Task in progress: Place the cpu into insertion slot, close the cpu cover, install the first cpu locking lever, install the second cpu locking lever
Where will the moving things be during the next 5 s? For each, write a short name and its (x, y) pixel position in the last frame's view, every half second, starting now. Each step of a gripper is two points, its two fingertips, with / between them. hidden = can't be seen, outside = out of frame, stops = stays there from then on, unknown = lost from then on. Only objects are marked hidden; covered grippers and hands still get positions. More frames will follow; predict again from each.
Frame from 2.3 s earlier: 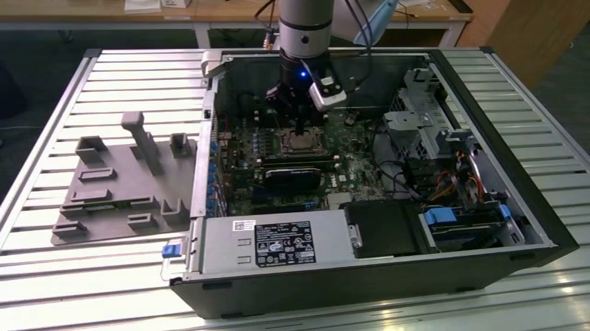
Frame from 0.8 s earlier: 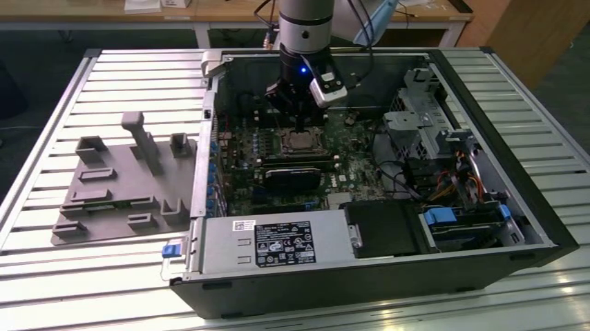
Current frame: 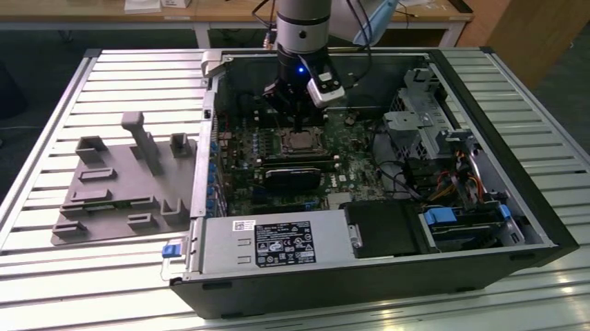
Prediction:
gripper: (298, 133)/(298, 133) (296, 133)/(296, 133) (294, 133)/(294, 133) (291, 133)/(291, 133) (289, 134)/(289, 134) (286, 134)/(286, 134) (282, 134)/(282, 134) (277, 134)/(277, 134) (273, 134)/(272, 134) stops

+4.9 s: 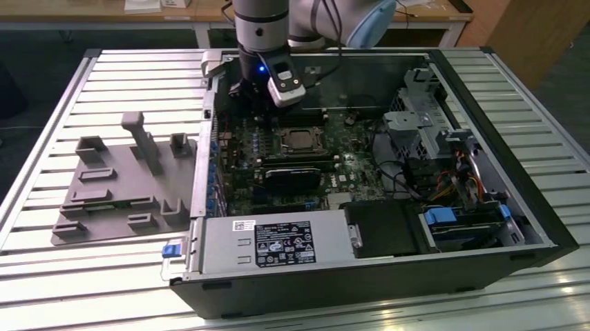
gripper: (270, 133)/(270, 133) (270, 130)/(270, 130) (270, 128)/(270, 128) (269, 124)/(269, 124) (267, 122)/(267, 122) (265, 119)/(265, 119) (265, 115)/(265, 114) (264, 111)/(264, 111) (267, 110)/(267, 110) (274, 110)/(274, 110) (282, 110)/(282, 109)

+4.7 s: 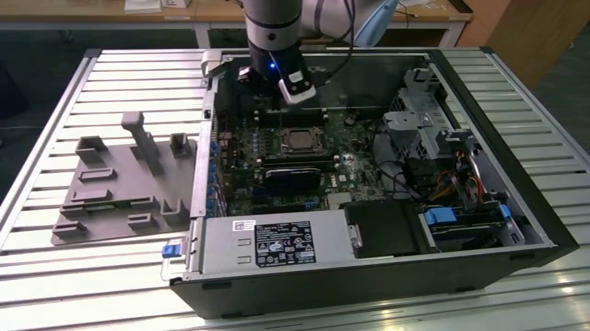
metal CPU locking lever: (280, 116) (286, 118) (292, 120) stops
gripper: (277, 110)/(277, 110) (285, 109)/(285, 109) (287, 109)/(287, 109) (288, 110)/(288, 110) (292, 110)/(292, 110) (294, 112)/(294, 112) (295, 115)/(295, 115) (296, 116)/(296, 116) stops

